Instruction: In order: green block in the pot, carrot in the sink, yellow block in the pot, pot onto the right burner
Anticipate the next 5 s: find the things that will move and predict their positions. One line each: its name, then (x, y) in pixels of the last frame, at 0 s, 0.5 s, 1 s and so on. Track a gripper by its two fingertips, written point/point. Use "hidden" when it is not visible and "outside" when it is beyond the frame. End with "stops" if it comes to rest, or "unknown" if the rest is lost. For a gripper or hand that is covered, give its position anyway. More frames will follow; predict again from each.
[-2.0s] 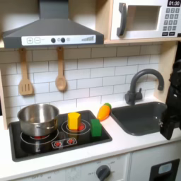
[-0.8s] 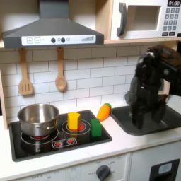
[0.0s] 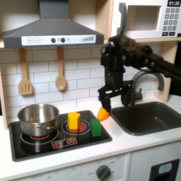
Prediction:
green block: (96, 128) (96, 128) (96, 128) (96, 128) (96, 128) (96, 128) (96, 128) (96, 128) (98, 128) (102, 127) (97, 117)
gripper: (108, 109)/(123, 103) (99, 112)/(113, 107) (94, 113)/(108, 110) (91, 116)/(105, 114) (89, 132)/(103, 129) (87, 134)/(102, 131) (89, 132)/(104, 130) (88, 130)/(102, 129) (88, 129)/(102, 128) (95, 128)/(103, 127) (89, 114)/(96, 112)

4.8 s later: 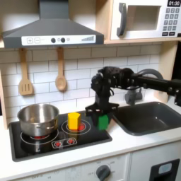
green block: (103, 122) (88, 110) (74, 104) (63, 98) (51, 104) (45, 108) (39, 104) (44, 103) (46, 109) (47, 113) (44, 116)
gripper: (95, 121)/(103, 120) (80, 109)/(87, 106) (65, 105)/(73, 102) (54, 98)/(61, 96) (41, 105)/(48, 102) (35, 109)/(41, 105) (30, 105)/(36, 101) (36, 106)/(42, 103) (38, 111)/(44, 108) (39, 114)/(45, 110) (36, 117)/(48, 110)

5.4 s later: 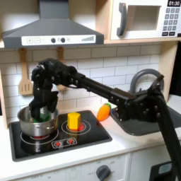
gripper: (36, 114)/(48, 108) (48, 103)/(60, 98) (63, 101)/(75, 97) (76, 100)/(89, 97) (86, 95)/(100, 94) (95, 96)/(109, 96) (98, 103)/(112, 103) (99, 104)/(113, 103) (98, 105)/(112, 106) (96, 108)/(110, 109) (97, 109)/(110, 111)

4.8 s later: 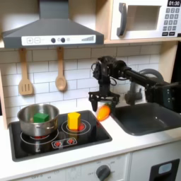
orange toy carrot: (104, 112) (104, 112) (105, 113) (105, 113) (105, 113) (105, 114) (107, 114) (113, 111) (129, 110) (133, 112) (135, 118)
gripper: (96, 109)/(109, 111) (98, 108)/(111, 110) (98, 109)/(111, 111) (97, 113)/(110, 115) (96, 114)/(109, 115) (98, 115)/(107, 116) (97, 116)/(107, 116) (109, 112)/(119, 112) (122, 111)/(132, 112) (128, 114)/(138, 115) (130, 120)/(139, 121)

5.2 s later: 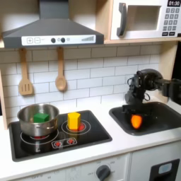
orange toy carrot: (136, 120) (136, 122) (136, 124) (136, 125) (136, 127) (135, 127) stops
gripper: (129, 121)/(139, 123) (129, 124)/(139, 125) (128, 124)/(141, 126) (127, 119)/(141, 121) (123, 112)/(137, 113) (117, 112)/(131, 112) (107, 113)/(121, 111) (102, 114)/(116, 110) (98, 119)/(111, 115) (98, 120)/(112, 116) (98, 120)/(112, 116)

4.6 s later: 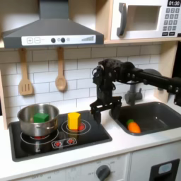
gripper: (98, 120)/(112, 116) (96, 121)/(109, 117) (87, 122)/(100, 116) (82, 122)/(95, 116) (79, 123)/(91, 117) (78, 123)/(90, 117) (76, 123)/(87, 118) (72, 123)/(84, 117) (71, 123)/(82, 117) (68, 124)/(79, 118) (67, 124)/(78, 119)

